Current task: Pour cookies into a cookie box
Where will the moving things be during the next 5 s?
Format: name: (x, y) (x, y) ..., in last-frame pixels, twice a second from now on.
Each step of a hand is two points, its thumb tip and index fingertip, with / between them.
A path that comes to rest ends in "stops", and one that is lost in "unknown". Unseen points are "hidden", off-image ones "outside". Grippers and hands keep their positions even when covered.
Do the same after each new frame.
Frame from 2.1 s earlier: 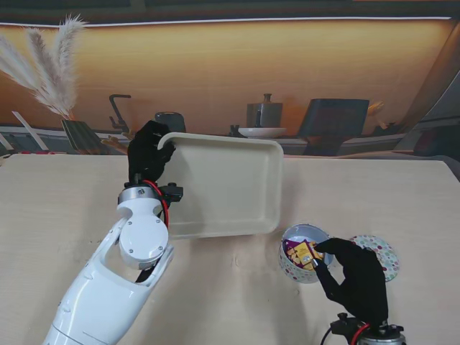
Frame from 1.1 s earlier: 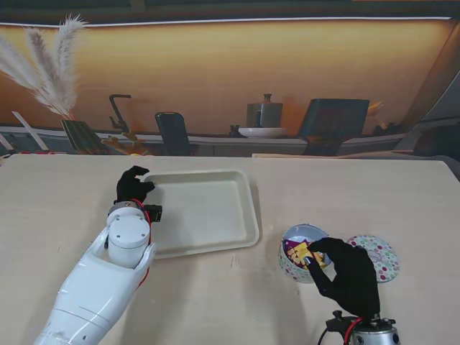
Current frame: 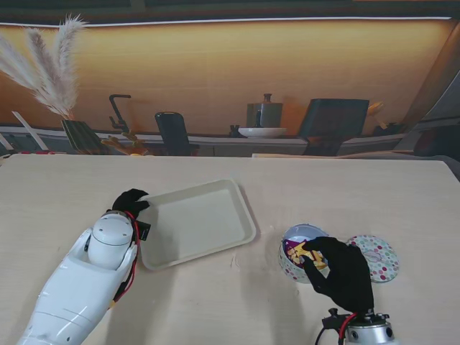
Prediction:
left black-gloved robot hand: (148, 203)/(147, 193) (151, 196)/(149, 180) (159, 216)/(162, 192) (169, 251)/(176, 221) (178, 274)/(187, 243) (178, 284)/(189, 254) (176, 285)/(188, 257) (175, 285)/(186, 257) (173, 282)/(184, 255) stops
right black-gloved robot hand: (301, 257)/(303, 247) (303, 257)/(304, 247) (318, 259)/(321, 243) (344, 261)/(351, 235) (358, 265)/(367, 233) (356, 267)/(362, 234) (351, 267)/(355, 235) (349, 267)/(355, 234) (347, 270)/(353, 234) stops

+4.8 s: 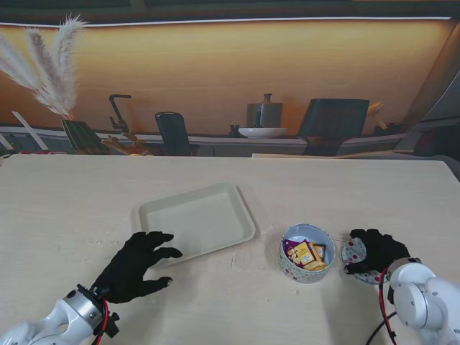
round polka-dot lid: (369, 260) (370, 260) (372, 274) (374, 281) (374, 280) (376, 273) (365, 267) (346, 266) (321, 265) (300, 263) (303, 257)
right black-gloved robot hand: (345, 269)/(351, 234) (344, 268)/(357, 231) (343, 272)/(363, 236) (348, 279)/(364, 246) (355, 266)/(364, 246) (356, 264)/(362, 250) (348, 267)/(352, 255) (332, 269)/(337, 256) (318, 269)/(322, 255) (301, 265)/(305, 252) (304, 246)/(311, 234)

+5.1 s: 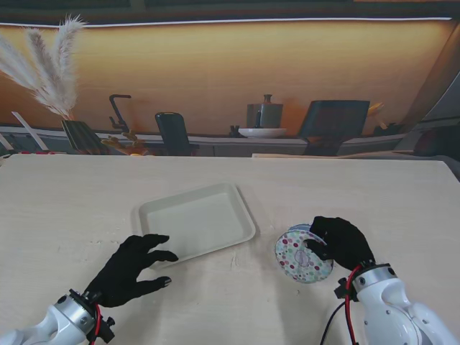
round polka-dot lid: (304, 256) (308, 250) stops
right black-gloved robot hand: (305, 243)/(312, 231) (312, 231)/(322, 224) (317, 231)/(329, 227) (324, 231)/(335, 226) (323, 224)/(329, 216) (310, 234)/(314, 218) (301, 245)/(302, 225) (293, 253)/(293, 231) (295, 251)/(293, 230) (295, 246)/(296, 224) (280, 248)/(282, 224)

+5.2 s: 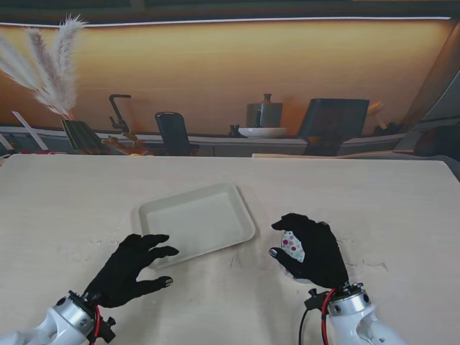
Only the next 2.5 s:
left black-gloved robot hand: (172, 280)/(178, 252) (175, 283)/(181, 245) (180, 283)/(185, 244) (180, 279)/(185, 240) (181, 275)/(186, 237) (180, 273)/(185, 235)
right black-gloved robot hand: (270, 251)/(272, 226) (243, 264)/(244, 236) (237, 263)/(237, 233) stops

